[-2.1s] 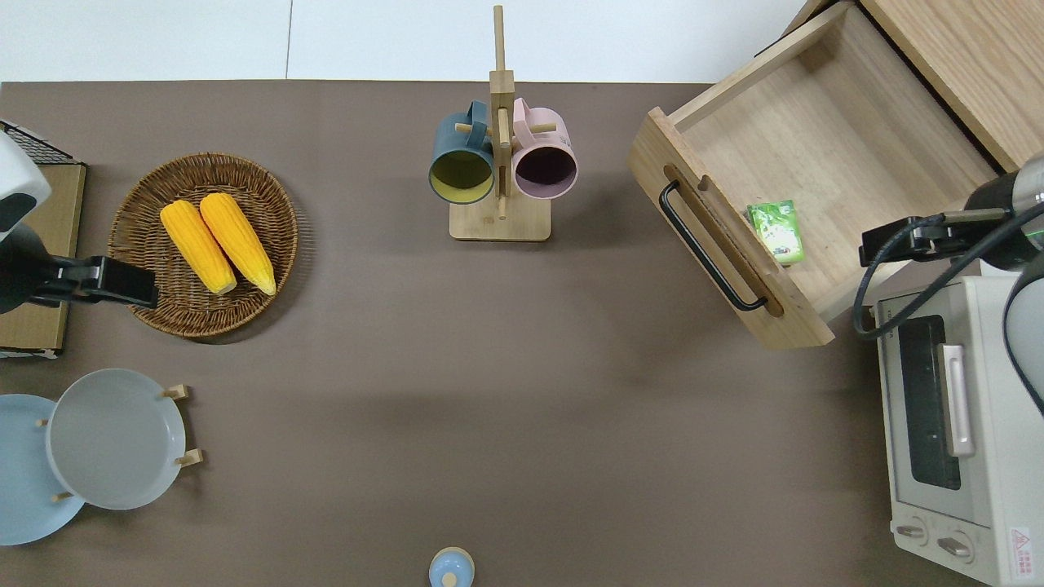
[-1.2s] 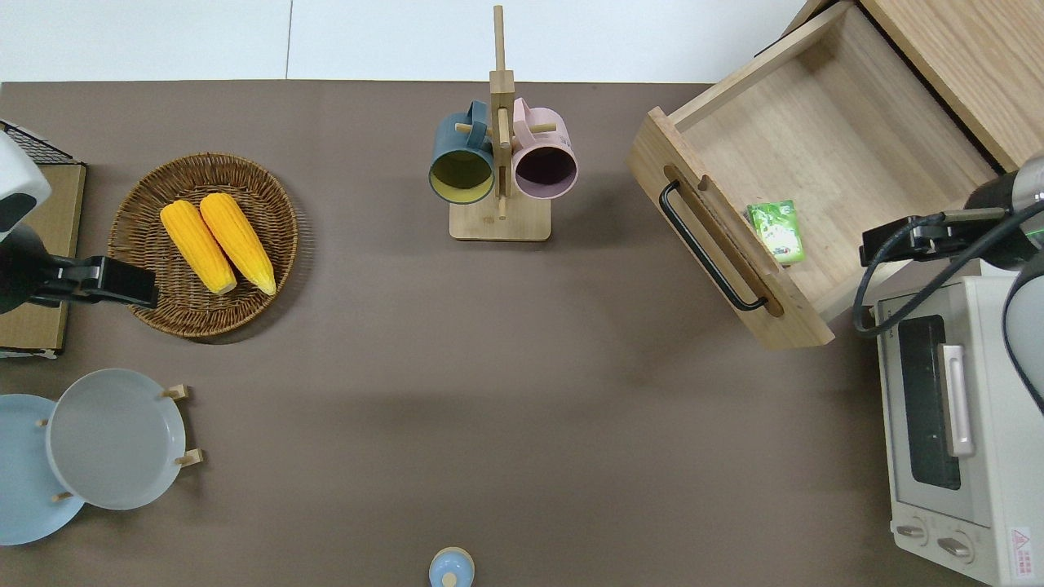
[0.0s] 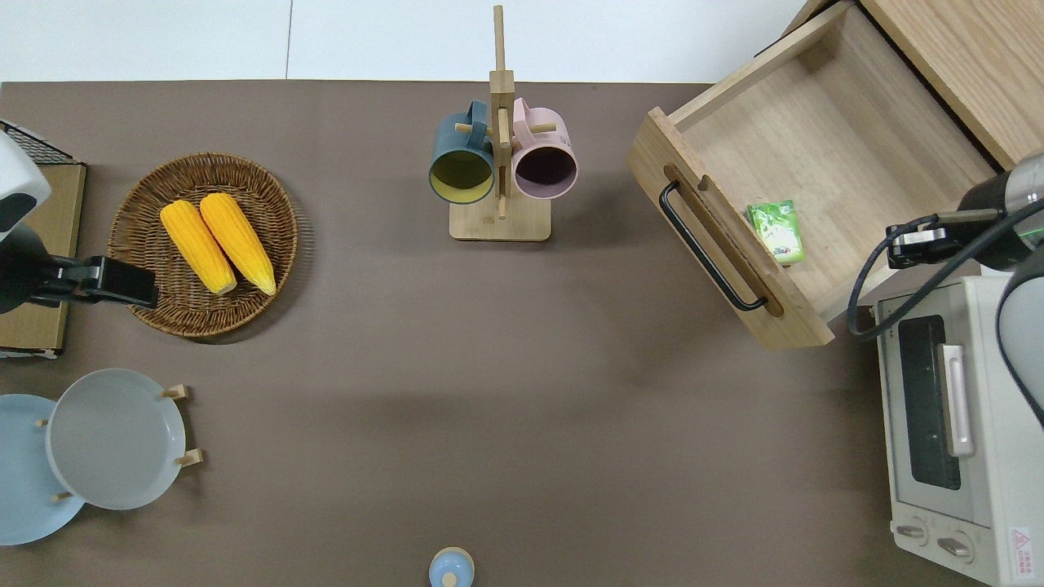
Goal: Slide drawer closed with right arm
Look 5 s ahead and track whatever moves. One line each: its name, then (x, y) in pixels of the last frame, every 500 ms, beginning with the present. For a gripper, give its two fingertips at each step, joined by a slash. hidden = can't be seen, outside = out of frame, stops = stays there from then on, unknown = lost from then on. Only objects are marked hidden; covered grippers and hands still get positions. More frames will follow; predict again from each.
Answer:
wooden drawer with black handle: (816, 176) (816, 176) (816, 176) (816, 176) (816, 176) (816, 176) (816, 176) (816, 176) (825, 169) (856, 149) (887, 128)
right gripper: (894, 236)/(894, 256) (891, 266)/(891, 285) (808, 298)/(809, 318) (724, 305)/(728, 324) (668, 298)/(674, 314) (640, 288)/(648, 302) (652, 271)/(660, 284) (684, 252)/(692, 263) (721, 231)/(729, 242) (767, 202)/(775, 213) (816, 169)/(824, 181)

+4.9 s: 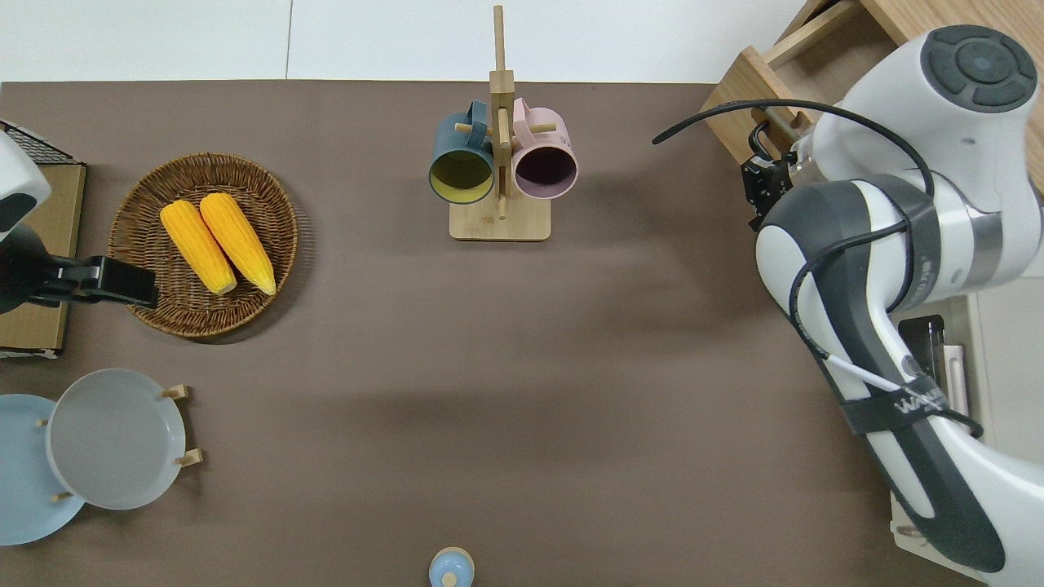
wooden drawer with black handle: (881, 132) (902, 118) (920, 106) (929, 99) stops
right gripper: (806, 176)/(814, 187) (844, 151)/(852, 162) (874, 130)/(882, 142) (888, 121)/(896, 133) (893, 119)/(901, 130) (870, 135)/(878, 147) (818, 169)/(826, 182) (803, 213)/(810, 227) (865, 275)/(868, 292) (893, 300)/(895, 319) (879, 296)/(880, 315)

